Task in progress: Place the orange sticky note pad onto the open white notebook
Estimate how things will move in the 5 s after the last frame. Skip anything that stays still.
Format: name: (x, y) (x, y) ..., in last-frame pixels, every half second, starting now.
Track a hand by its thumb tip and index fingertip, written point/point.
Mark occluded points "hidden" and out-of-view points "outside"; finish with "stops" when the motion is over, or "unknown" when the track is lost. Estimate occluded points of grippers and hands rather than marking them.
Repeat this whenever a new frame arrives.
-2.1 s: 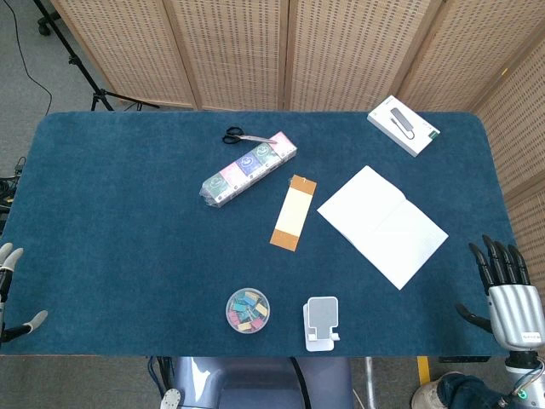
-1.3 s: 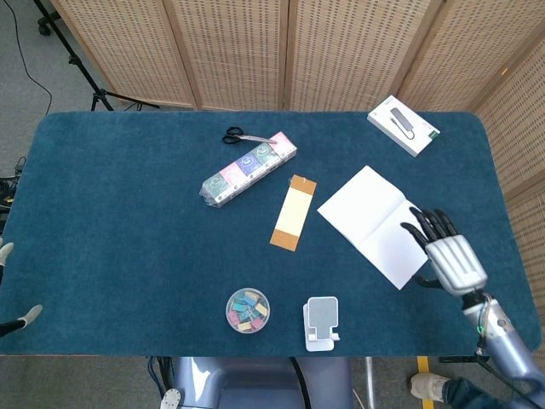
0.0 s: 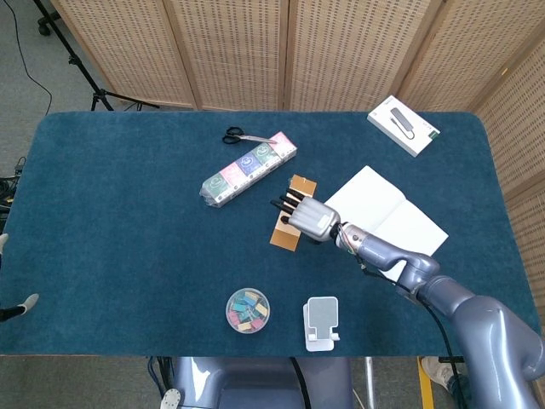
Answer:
orange and cream paper pad: (294, 213) (294, 213) (294, 213) (295, 214) (302, 217) (312, 199) (367, 178) (438, 175) (425, 208) (411, 218) (407, 222)
left robot hand: (37, 296)/(7, 235) (38, 293)/(8, 234) (38, 293)/(7, 233) (37, 293)/(7, 233) (38, 293)/(8, 233) (41, 295)/(12, 235) (48, 298)/(24, 237) (58, 300)/(38, 238) stops
right robot hand: (284, 220)/(272, 202) (278, 218)/(257, 201) (278, 215)/(256, 198) (280, 215)/(260, 198) (285, 216)/(264, 198) (293, 199)/(272, 179) (343, 177)/(326, 154) (412, 171)/(399, 146) (398, 202)/(387, 179) (386, 211)/(375, 190) (384, 214)/(374, 195)

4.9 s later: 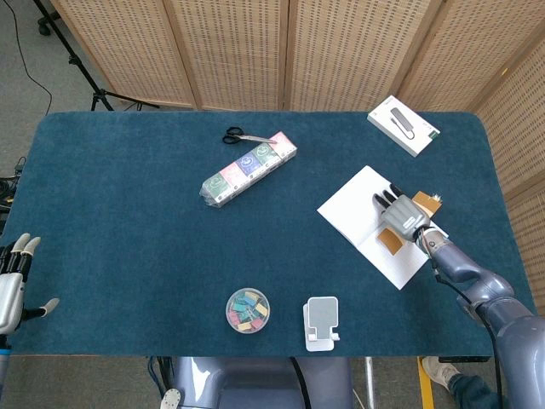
orange and cream paper pad: (409, 222) (399, 221) (396, 221) (396, 221) (396, 221) (396, 221) (396, 222) (397, 225) (396, 228) (395, 230) (393, 232)
right robot hand: (385, 215)/(375, 195) (377, 212)/(369, 193) (380, 217)/(368, 199) (395, 235)/(376, 212) (412, 240)/(392, 220) (411, 239)/(392, 221) (408, 243)/(389, 226) (408, 248)/(390, 230) (406, 253)/(388, 234) (404, 255)/(386, 236) (404, 258)/(386, 239)

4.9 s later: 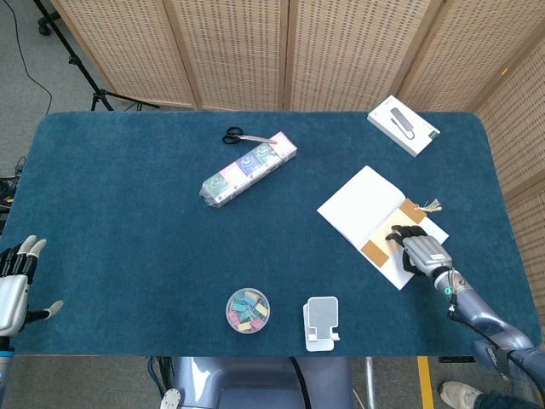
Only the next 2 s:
robot's right hand: (398, 242) (397, 243) (398, 237) (400, 235) (399, 227)

